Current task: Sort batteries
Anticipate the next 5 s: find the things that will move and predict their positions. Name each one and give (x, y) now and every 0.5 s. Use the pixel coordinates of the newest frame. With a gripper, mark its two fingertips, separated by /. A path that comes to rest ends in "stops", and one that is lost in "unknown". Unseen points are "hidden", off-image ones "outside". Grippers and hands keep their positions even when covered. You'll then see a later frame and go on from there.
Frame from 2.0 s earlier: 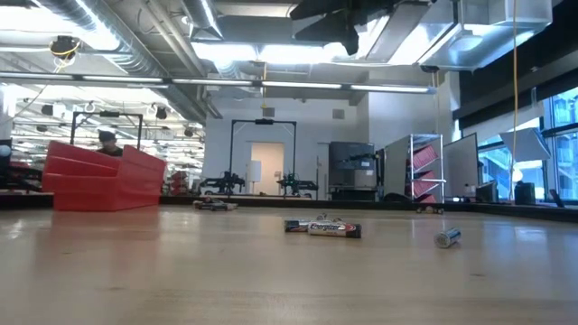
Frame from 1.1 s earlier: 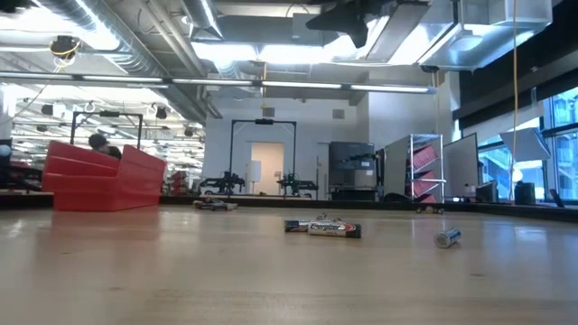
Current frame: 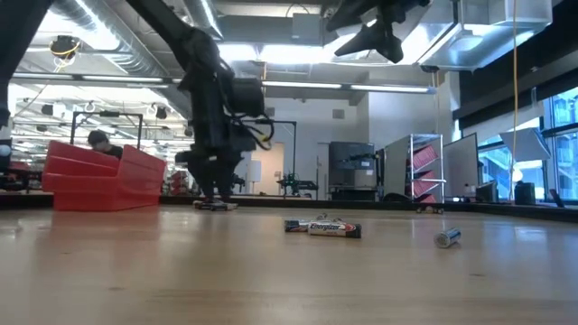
robot's left gripper: (211, 198)/(224, 198) (211, 212)/(215, 213) (246, 137)/(247, 136) outside outside outside (297, 15)/outside (296, 23)/(301, 4) stops
robot's right gripper: (327, 31)/(336, 53) (323, 25)/(333, 49) (371, 33)/(378, 54) outside outside outside outside outside outside outside outside

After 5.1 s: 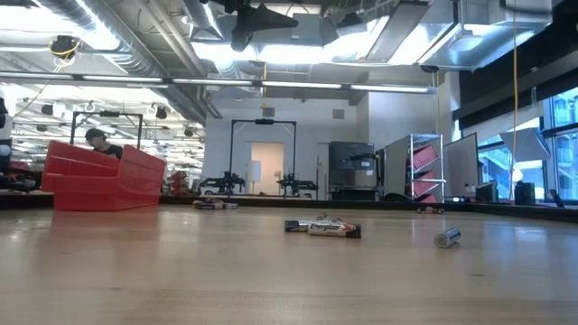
black and copper battery: (211, 207) (211, 207) (211, 207) (211, 207) (211, 207) (211, 207) (208, 208) (205, 209) (202, 210) (198, 212) (192, 215)
black and silver battery: (202, 204) (202, 204) (202, 204) (202, 204) (202, 204) (198, 204) (176, 205) (153, 205) (140, 206) stops
silver battery: (228, 206) (228, 206) (228, 206) (228, 206) (228, 206) (229, 206) (234, 206) stops
robot's left gripper: (296, 24)/(301, 4) (245, 94)/(253, 83) (203, 163)/(218, 160) (201, 188)/(215, 188) (206, 198)/(218, 198) (209, 199)/(212, 199) (208, 193)/(209, 193) (196, 191)/(209, 193) (199, 205)/(203, 206) (220, 170)/(222, 170) (296, 45)/(296, 42)
robot's right gripper: outside (476, 4)/(486, 20) (436, 59)/(447, 67) (430, 67)/(440, 73) (427, 75)/(436, 80) (425, 74)/(435, 79) (427, 75)/(436, 80) (427, 75)/(436, 80) (426, 74)/(435, 80) (405, 54)/(411, 63) (325, 17)/(331, 36)

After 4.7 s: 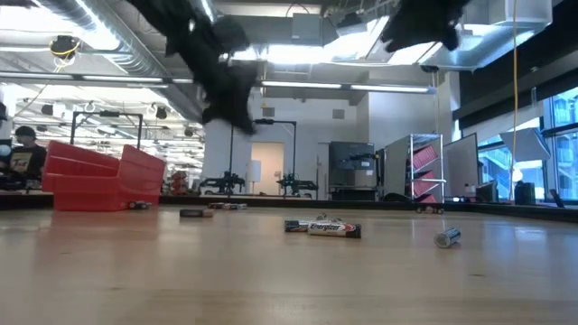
black and copper battery: (196, 213) (189, 217) (182, 220) (172, 224) (156, 232) (120, 250) (74, 273) (27, 297) hidden hidden hidden
robot's left gripper: (252, 131)/(254, 130) (312, 0)/outside outside outside (314, 1)/outside (326, 3)/outside (316, 13)/(317, 8) (75, 11)/(69, 2) outside outside outside
robot's right gripper: (378, 42)/(384, 51) outside/(311, 7) outside outside outside outside outside/(313, 4) (326, 1)/(326, 23) (326, 11)/(328, 31) stops

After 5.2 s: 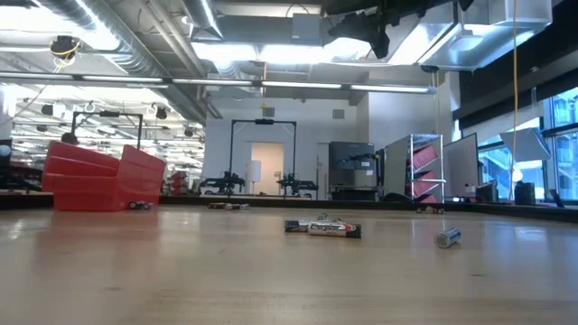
robot's left gripper: outside outside outside outside outside outside outside outside outside (69, 231)/outside outside
robot's right gripper: (326, 12)/(328, 32) (326, 12)/(328, 33) (322, 2)/(329, 28) outside/(339, 6) outside/(347, 3) outside/(353, 1) outside outside outside/(365, 12) outside/(372, 19) outside/(376, 17)

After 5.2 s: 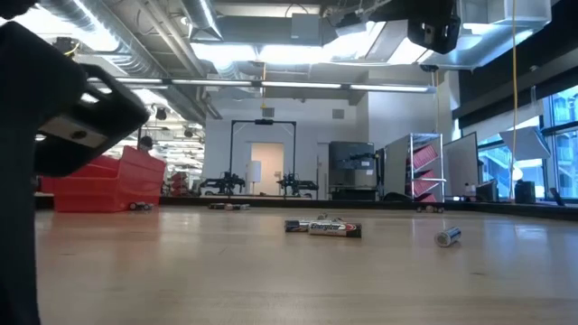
black and copper battery: hidden (281, 148) (365, 74) (419, 4) (408, 7) (408, 6) (413, 79) (420, 170) (424, 210) (427, 215) (429, 221)
robot's left gripper: outside (156, 228)/(155, 228) (369, 72)/(371, 71) outside (384, 19)/(385, 18) (386, 18)/(387, 16) (385, 19)/(387, 15) (385, 19)/(385, 18) (362, 85)/(362, 84) (344, 132)/(344, 132) (334, 143)/(334, 143)
robot's right gripper: outside/(376, 17) outside outside/(487, 15) outside/(437, 8) (419, 18)/(429, 49) outside/(409, 24) (411, 5)/(411, 6) (427, 33)/(427, 35) (441, 108)/(443, 119) (453, 187)/(440, 186) (416, 200)/(409, 203)

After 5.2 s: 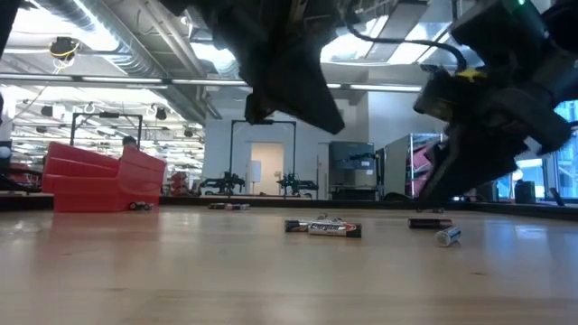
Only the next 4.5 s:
black and copper battery: (430, 223) (433, 222) (433, 222) (433, 222) (431, 221) (429, 220) (410, 177) (400, 111) hidden hidden
robot's right gripper: (426, 209)/(417, 211) (428, 185)/(417, 190) (444, 217)/(437, 218) (449, 226)/(439, 226) (441, 250)/(436, 248) (437, 246)/(435, 245) (397, 175)/(396, 178) (392, 110)/(392, 113) (444, 39)/(443, 41) outside

